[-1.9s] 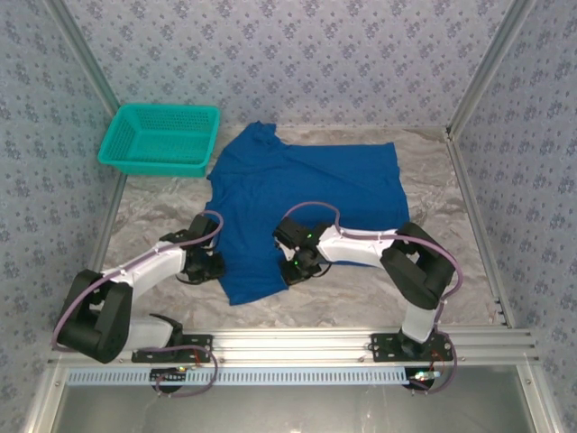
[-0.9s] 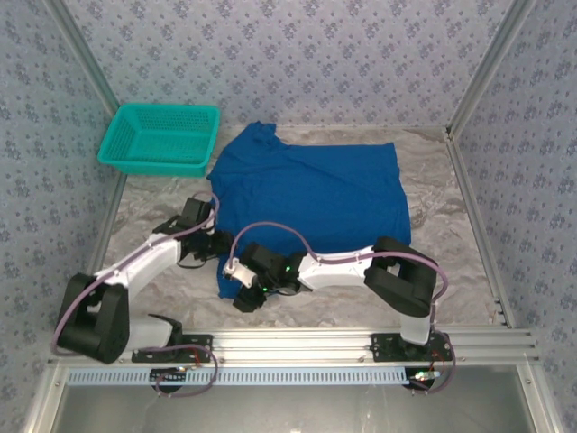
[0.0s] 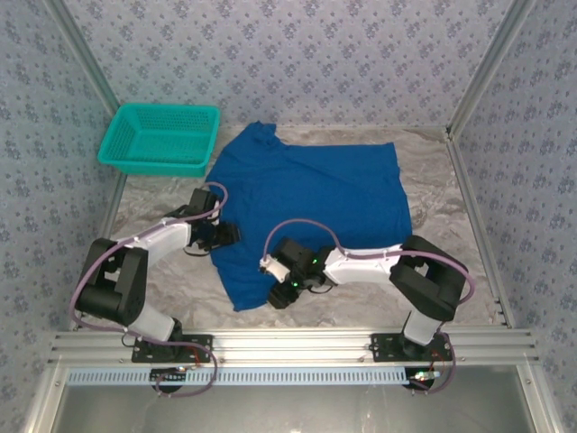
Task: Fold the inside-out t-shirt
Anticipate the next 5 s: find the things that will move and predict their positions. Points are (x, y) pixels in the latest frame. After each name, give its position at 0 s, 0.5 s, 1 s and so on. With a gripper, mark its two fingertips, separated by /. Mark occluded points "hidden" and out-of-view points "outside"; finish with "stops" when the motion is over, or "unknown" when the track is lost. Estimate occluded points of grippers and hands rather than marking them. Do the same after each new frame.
left gripper: (233, 231)/(234, 238) (230, 234)/(231, 241) (231, 232)/(232, 239) (232, 232)/(233, 238) (232, 230)/(233, 236) (233, 229)/(234, 235) (232, 222)/(234, 229) (233, 214)/(234, 221) (235, 211)/(237, 218) (237, 208)/(239, 215) (235, 240)/(227, 251)
right gripper: (274, 300)/(281, 304) (242, 297)/(249, 302) (240, 310)/(248, 314) (242, 314)/(250, 318) (250, 320)/(258, 322) (251, 314)/(259, 317) (248, 300)/(256, 305) (250, 290)/(257, 297) (257, 288)/(265, 294) (265, 285)/(272, 291) (331, 272)/(344, 282)

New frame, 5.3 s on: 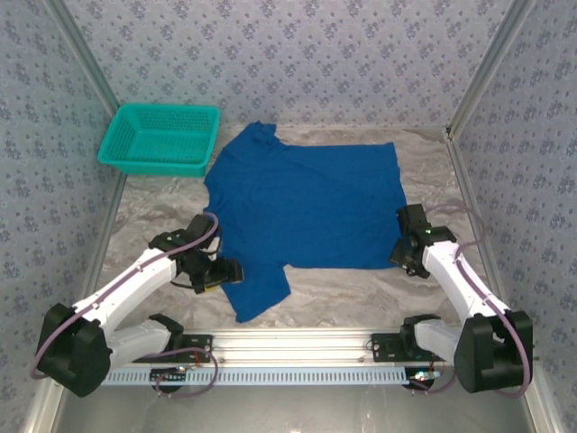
blue t-shirt: (296, 210) (296, 210) (296, 210) (296, 210) (297, 209) (297, 209) (297, 208) (298, 202) (298, 193) (298, 186) (299, 184)
left gripper: (233, 274)/(215, 288) (242, 300)/(217, 310) (240, 306)/(223, 313) (238, 312)/(228, 316) (243, 306)/(239, 308) (242, 304)/(238, 306) (239, 295)/(235, 297) (231, 265)/(228, 266) (227, 222)/(224, 224) (231, 189)/(228, 191) (234, 180)/(232, 182)
right gripper: (394, 261)/(412, 273) (398, 260)/(412, 270) (397, 256)/(408, 264) (397, 253)/(405, 258) (398, 257)/(406, 263) (398, 258)/(408, 265) (401, 253)/(406, 256) (400, 236)/(403, 239) (393, 209)/(396, 212) (387, 192)/(390, 195) (389, 193)/(393, 196)

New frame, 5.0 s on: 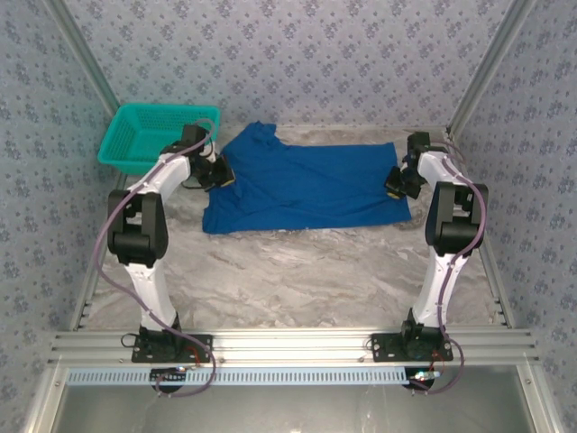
left gripper: (234, 180)/(232, 182) (238, 169)/(231, 175) (237, 161)/(222, 173) (243, 189)/(225, 201) (242, 211)/(223, 222) (239, 212)/(222, 223) (239, 212)/(222, 223) (239, 212)/(222, 223) (239, 212)/(222, 223) (238, 204)/(218, 217) (234, 199)/(212, 214)
right gripper: (389, 193)/(393, 196) (389, 185)/(398, 189) (371, 175)/(392, 184) (382, 189)/(398, 194) (389, 181)/(400, 184) (399, 180)/(408, 183) (389, 181)/(400, 184) (385, 186)/(397, 187) (392, 183)/(401, 184) (336, 189)/(343, 194) (282, 197)/(287, 205)

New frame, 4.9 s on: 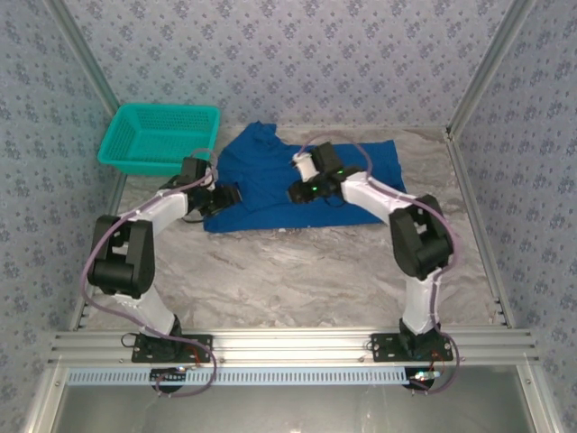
blue t-shirt: (300, 182) (300, 182) (300, 182) (300, 182) (300, 182) (301, 183) (302, 183) (301, 201) (301, 219) (300, 234) (300, 234)
left gripper: (237, 198)/(215, 213) (221, 204)/(200, 219) (220, 205)/(199, 220) (219, 206)/(198, 221) (223, 207)/(202, 223) (233, 208)/(212, 222) (245, 207)/(224, 220) (246, 194)/(225, 207) (246, 180)/(226, 194) (247, 168)/(228, 182) (252, 158)/(234, 170)
right gripper: (291, 194)/(297, 202) (244, 210)/(251, 216) (250, 210)/(256, 214) (258, 196)/(264, 201) (287, 176)/(291, 182) (334, 184)/(344, 190) (383, 210)/(404, 215) (378, 202)/(399, 208) (373, 195)/(394, 201) (357, 186)/(376, 193) (299, 176)/(307, 185)

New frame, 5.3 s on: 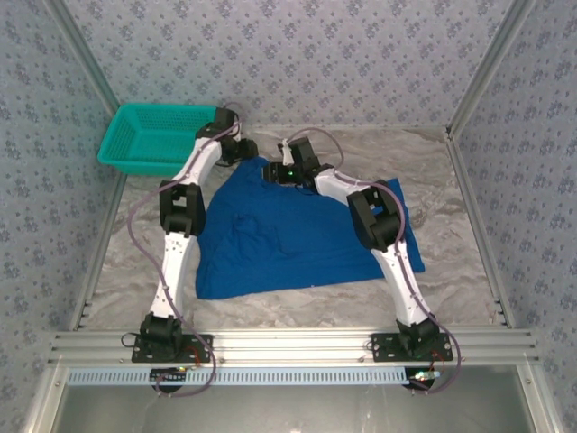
left gripper: (255, 152)/(238, 162) (252, 154)/(241, 161) (251, 154)/(245, 158) (253, 152)/(250, 154) (252, 152)/(248, 154) (254, 149)/(252, 152) (255, 145)/(254, 148) (256, 141)/(256, 145) (256, 136)/(256, 140) stops
right gripper: (264, 170)/(265, 180) (265, 169)/(266, 177) (273, 167)/(274, 172) (289, 162)/(291, 166) (296, 161)/(300, 168) (307, 160)/(316, 167) (327, 162)/(338, 169) (347, 165)/(359, 171) (391, 178)/(405, 183) (394, 179)/(402, 182) (393, 177)/(398, 179)

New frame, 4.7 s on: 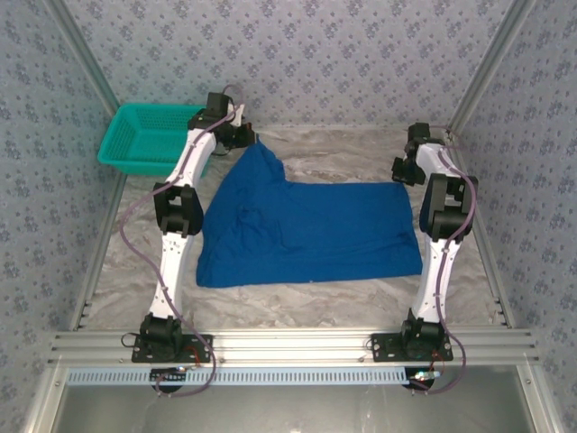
blue t-shirt: (302, 227) (303, 229) (304, 236) (305, 243) stops
left gripper: (256, 136)/(256, 140) (249, 145)/(249, 149) (240, 175)/(240, 179) (241, 201)/(241, 205) (249, 202)/(249, 209) (257, 204)/(257, 213) (266, 208)/(265, 217) (276, 232)/(274, 240) (269, 235)/(267, 243) (249, 216)/(249, 225) (242, 226)/(242, 235)
right gripper: (396, 180)/(400, 181) (396, 183)/(400, 185) (401, 202)/(406, 205) (397, 215)/(403, 218) (380, 213)/(389, 217) (364, 211)/(376, 216) (353, 210)/(368, 216) (356, 211)/(370, 217) (335, 217)/(346, 224) (298, 225)/(304, 235) (261, 248)/(269, 259)

